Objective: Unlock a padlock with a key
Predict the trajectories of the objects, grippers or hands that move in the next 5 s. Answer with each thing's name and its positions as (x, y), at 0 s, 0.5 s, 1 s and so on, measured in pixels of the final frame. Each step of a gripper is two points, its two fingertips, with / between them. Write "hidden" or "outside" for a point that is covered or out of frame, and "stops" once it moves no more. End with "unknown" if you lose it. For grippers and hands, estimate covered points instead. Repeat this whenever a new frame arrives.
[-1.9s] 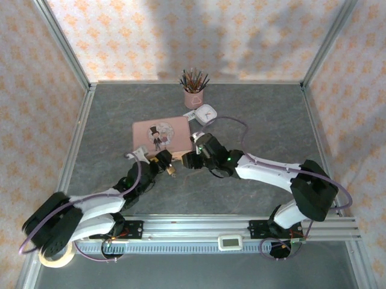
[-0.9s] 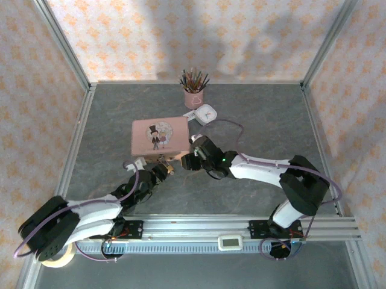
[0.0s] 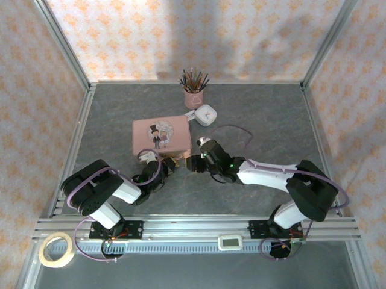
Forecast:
pink tin box: (162, 138) (167, 138) (169, 137) (170, 137) (170, 137) (170, 138) (171, 140) (173, 141) (179, 137) (178, 138) (175, 138)
small key on a ring: (179, 167) (183, 165) (186, 164) (187, 164) (186, 164) (185, 164) (182, 164) (184, 165) (186, 164) stops
robot's left gripper: (178, 161)/(178, 161) (182, 161)/(182, 161) (183, 160)/(183, 160) (183, 161)/(184, 160) (184, 160)/(184, 160) (182, 160)/(183, 160) (179, 163)/(182, 159) (183, 163)/(185, 160) (187, 160)/(187, 160) (186, 160)/(186, 160) (181, 154)/(182, 154)
robot's right gripper: (185, 164)/(192, 160) (185, 170)/(190, 170) (183, 169)/(185, 170) (185, 166)/(186, 167) (183, 164)/(183, 165) (182, 164)/(182, 164) (179, 166)/(179, 166) (180, 167)/(180, 167) (183, 166)/(183, 166) (182, 164)/(182, 164) (177, 159)/(177, 159)

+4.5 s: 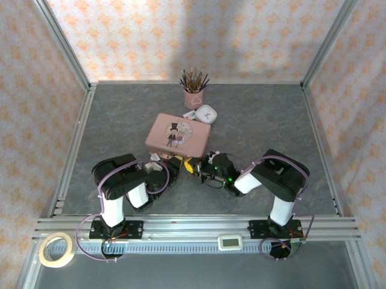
pink tin box: (178, 138) (175, 138) (173, 138) (171, 138) (172, 137) (173, 137) (173, 137) (173, 137) (166, 137) stops
brass padlock: (178, 160) (177, 158) (177, 156) (177, 154) (179, 152) (180, 153) (179, 152) (179, 152) (175, 147) (175, 149) (177, 154)
small key on a ring: (185, 163) (185, 161) (185, 159) (185, 157) (187, 157) (187, 157) (186, 157) (187, 156) (183, 152) (182, 154) (184, 160)
robot's left gripper: (186, 160)/(186, 160) (181, 154)/(182, 154) (183, 155)/(183, 154) (184, 153)/(184, 152) (186, 152)/(187, 152) (188, 153)/(188, 153) (188, 153)/(188, 152) (188, 153)/(188, 153) (182, 145)/(183, 145) (183, 149)/(183, 149) (184, 154)/(184, 153)
robot's right gripper: (182, 164)/(182, 164) (177, 159)/(177, 159) (179, 154)/(179, 159) (182, 151)/(185, 154) (183, 156)/(186, 157) (185, 158)/(187, 159) (182, 159)/(183, 160) (184, 159)/(184, 159) (178, 151)/(178, 152) (179, 150)/(179, 155) (187, 140)/(192, 142)

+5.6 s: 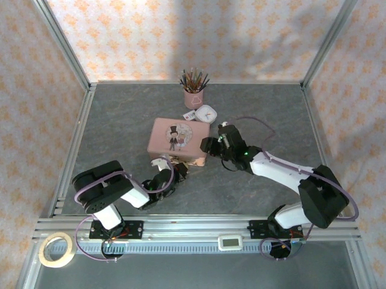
pink tin box: (179, 141) (179, 142) (179, 140) (179, 136) (179, 134) (180, 134) (180, 134) (181, 133) (183, 134) (173, 140) (171, 141)
brass padlock: (181, 167) (181, 168) (181, 166) (181, 164) (181, 162) (183, 161) (184, 161) (186, 160) (188, 160) (178, 164) (177, 156)
small key on a ring: (186, 173) (187, 174) (186, 173) (184, 171) (183, 169) (186, 169) hidden hidden (190, 168) (183, 171) (183, 163)
robot's left gripper: (189, 166)/(190, 166) (170, 161)/(178, 155) (156, 160)/(163, 154) (156, 163)/(163, 157) (174, 165)/(181, 162) (186, 159)/(194, 157) (185, 162)/(193, 160) (188, 160)/(195, 158) (196, 159)/(197, 159) (184, 163)/(185, 163) (184, 156)/(184, 155)
robot's right gripper: (199, 146)/(207, 146) (195, 149)/(203, 147) (175, 165)/(183, 161) (176, 157)/(185, 151) (185, 161)/(196, 156) (201, 151)/(213, 149) (204, 152)/(216, 149) (204, 151)/(216, 149) (206, 151)/(217, 149) (202, 158)/(211, 157) (188, 164)/(192, 163)

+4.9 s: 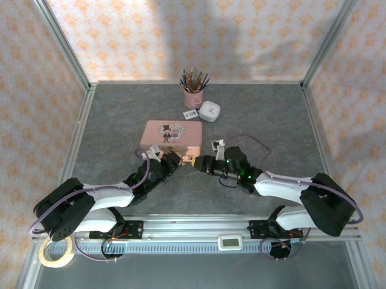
pink tin box: (171, 141) (170, 141) (169, 140) (169, 141) (168, 142) (167, 142) (164, 143) (162, 135) (161, 135) (160, 140) (159, 143)
brass padlock: (177, 157) (177, 155) (177, 154) (176, 155) (176, 155) (175, 155) (173, 154) (173, 149) (173, 148) (172, 150) (170, 151)
small key on a ring: (183, 163) (184, 162) (184, 161) (183, 160) (183, 160) (182, 159) (181, 158) (181, 154) (181, 155) (180, 156) (179, 156)
robot's left gripper: (184, 156)/(184, 156) (184, 153)/(184, 152) (184, 153)/(184, 152) (184, 154)/(184, 154) (183, 155)/(183, 154) (182, 154)/(182, 153) (181, 153)/(181, 152) (182, 147)/(182, 147) (181, 148)/(182, 148) (177, 147)/(177, 146) (177, 148)/(178, 148)
robot's right gripper: (190, 164)/(195, 163) (182, 169)/(185, 169) (181, 164)/(184, 164) (180, 159)/(182, 160) (180, 159)/(181, 160) (178, 161)/(180, 162) (179, 160)/(179, 160) (180, 153)/(180, 153) (183, 145)/(184, 147) (181, 150)/(183, 150) (176, 155)/(179, 156)

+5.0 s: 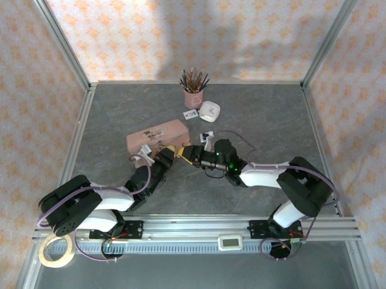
pink tin box: (159, 143) (159, 142) (160, 142) (162, 142) (162, 136) (162, 133) (167, 137) (172, 140) (176, 143) stops
brass padlock: (170, 151) (171, 150) (171, 150) (172, 149) (173, 151) (173, 149) (177, 156) (180, 164) (183, 169) (182, 170) hidden
small key on a ring: (179, 156) (179, 156) (179, 155) (180, 154) (180, 156) (182, 155) (184, 163) (186, 171) (188, 178) (187, 178) hidden
robot's left gripper: (177, 148)/(178, 148) (178, 149)/(178, 148) (179, 148)/(179, 148) (179, 148)/(179, 147) (181, 151)/(182, 151) (182, 150)/(182, 150) (183, 152)/(184, 152) (190, 162)/(190, 162) (186, 170)/(192, 167) (177, 168)/(181, 160) (146, 155)/(153, 145)
robot's right gripper: (176, 155)/(179, 156) (178, 157)/(182, 158) (176, 157)/(178, 158) (177, 158)/(177, 158) (178, 160)/(178, 160) (179, 159)/(179, 159) (184, 152)/(187, 156) (203, 148)/(212, 148) (206, 149)/(217, 149) (212, 144)/(226, 144) (177, 172)/(186, 166)

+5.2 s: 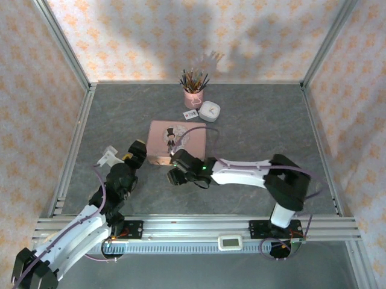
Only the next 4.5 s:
pink tin box: (176, 143) (177, 142) (179, 140) (179, 140) (183, 137) stops
brass padlock: hidden hidden hidden hidden hidden hidden (213, 151) hidden hidden (239, 152)
robot's left gripper: (134, 152)/(144, 141) (132, 149)/(144, 138) (136, 145)/(149, 135) (147, 137)/(159, 132) (158, 139)/(165, 136) (150, 135)/(161, 130) (129, 133)/(145, 125) (133, 138)/(148, 130) (133, 135)/(147, 127) (123, 133)/(141, 125)
robot's right gripper: (169, 179)/(178, 171) (177, 176)/(184, 169) (185, 172)/(185, 172) (185, 167)/(185, 167) (176, 163)/(176, 163) (180, 167)/(180, 167) (211, 146)/(211, 146) (242, 148)/(242, 148) (234, 155)/(235, 155) (239, 139)/(252, 139)

